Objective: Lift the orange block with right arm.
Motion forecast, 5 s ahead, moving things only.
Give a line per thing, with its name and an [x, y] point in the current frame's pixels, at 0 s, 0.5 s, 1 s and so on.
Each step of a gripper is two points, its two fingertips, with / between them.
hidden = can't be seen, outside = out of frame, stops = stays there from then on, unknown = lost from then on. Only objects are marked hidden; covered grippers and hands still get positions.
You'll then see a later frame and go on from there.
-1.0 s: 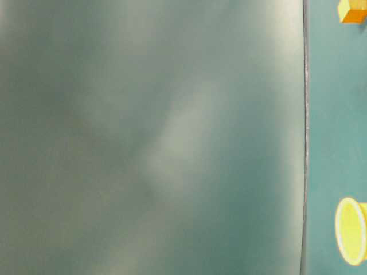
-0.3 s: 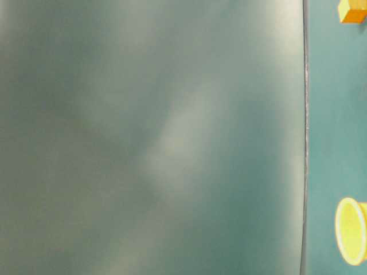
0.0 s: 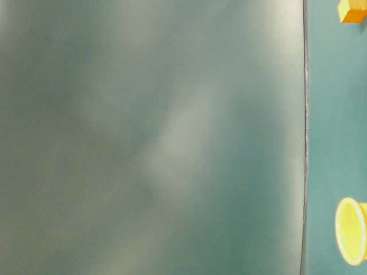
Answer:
orange block: [353, 10] [353, 10] [353, 10] [353, 10] [353, 10] [353, 10] [353, 10] [344, 12] [304, 21] [263, 29] [220, 32]
black robot gripper: outside [155, 29]/[174, 24] [200, 46]/[215, 30] [255, 43]/[261, 20] [297, 32]/[296, 5] [322, 27]/[320, 2] [345, 25]/[342, 1] [354, 24]/[351, 2] [312, 33]/[309, 12] [270, 41]/[266, 20] [226, 44]/[225, 23]

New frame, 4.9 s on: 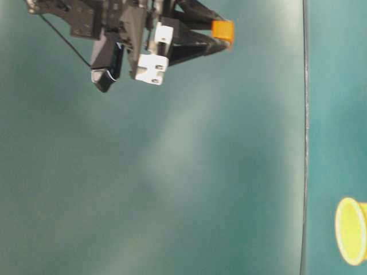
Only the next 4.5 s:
orange block: [222, 33] [204, 19] [187, 14] [175, 15] [165, 13] [158, 11] stops
black robot gripper: [228, 45]/[227, 24] [210, 31]/[208, 10] [193, 26]/[192, 5] [181, 27]/[180, 7] [171, 25]/[170, 6] [165, 23]/[163, 3] stops

